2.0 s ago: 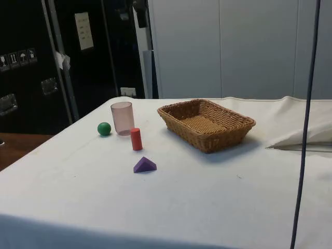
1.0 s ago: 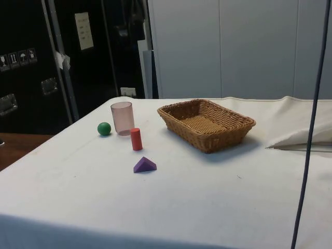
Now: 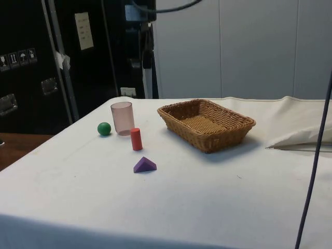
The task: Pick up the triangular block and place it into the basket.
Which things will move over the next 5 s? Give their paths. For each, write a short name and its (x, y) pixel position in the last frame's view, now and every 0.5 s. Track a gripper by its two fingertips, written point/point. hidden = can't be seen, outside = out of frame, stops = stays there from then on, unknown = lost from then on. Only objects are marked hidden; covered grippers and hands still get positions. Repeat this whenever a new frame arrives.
purple triangular block: (145, 165) (145, 165) (145, 165) (145, 165) (145, 165) (145, 165) (145, 164) (144, 161) (145, 145) (148, 128) (157, 113)
black robot gripper: (137, 79)/(147, 68) (138, 103)/(146, 90) (140, 126)/(146, 111) (139, 145)/(145, 129) (138, 159)/(144, 142) (140, 168)/(146, 151) (140, 171)/(145, 156) (141, 166)/(144, 158) (143, 149)/(145, 143) (146, 132)/(148, 126) (155, 117)/(156, 112)

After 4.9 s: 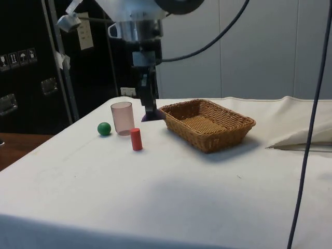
purple triangular block: (154, 115) (171, 105) (185, 99) (193, 99) (197, 102) (201, 105) (200, 116) (200, 121) (200, 120) (200, 125) (200, 126)
black robot gripper: (151, 119)/(153, 114) (170, 109)/(171, 104) (184, 103)/(184, 98) (193, 102)/(192, 98) (198, 105)/(196, 101) (202, 108)/(200, 104) (201, 119)/(199, 115) (200, 124)/(198, 120) (201, 124)/(197, 118) (201, 125)/(196, 113) (197, 111)/(191, 99)

